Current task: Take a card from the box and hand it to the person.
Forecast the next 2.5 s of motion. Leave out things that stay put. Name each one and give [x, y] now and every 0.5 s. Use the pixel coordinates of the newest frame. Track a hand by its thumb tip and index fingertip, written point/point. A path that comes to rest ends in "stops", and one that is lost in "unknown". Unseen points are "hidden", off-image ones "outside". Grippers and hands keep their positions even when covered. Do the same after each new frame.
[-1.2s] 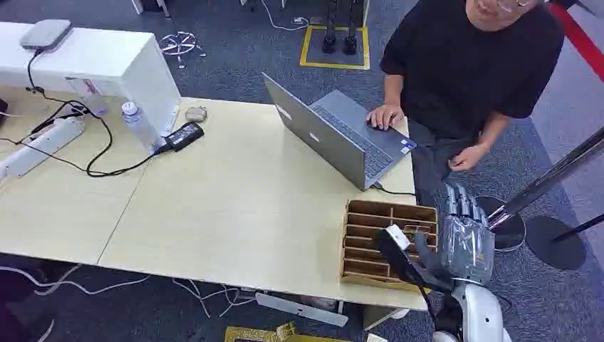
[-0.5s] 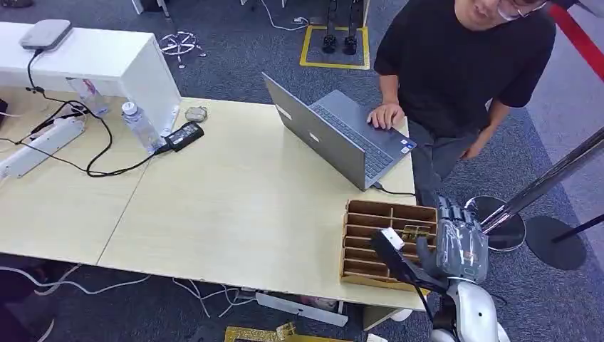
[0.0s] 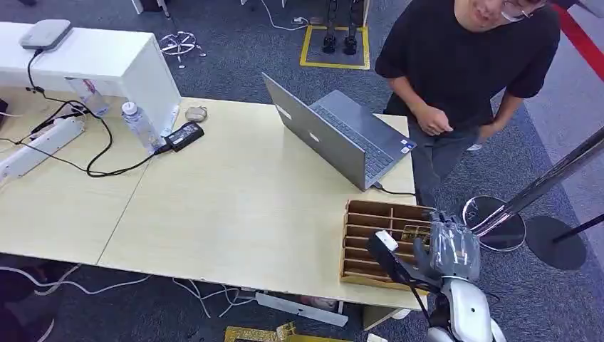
five-fingered robot hand: [417, 239]/[434, 213] [414, 245]/[427, 219] [411, 247]/[422, 222] [412, 243]/[419, 225] [414, 236]/[419, 224] [416, 229]/[421, 220]
human hand on the left: [451, 128]/[445, 132] [462, 155]/[458, 161] [463, 163]/[458, 169] stops
human hand on the right: [478, 137]/[476, 144] [484, 117]/[481, 123] [466, 116]/[467, 122] [476, 107]/[475, 113] [485, 108]/[481, 113] [481, 115]/[478, 120]

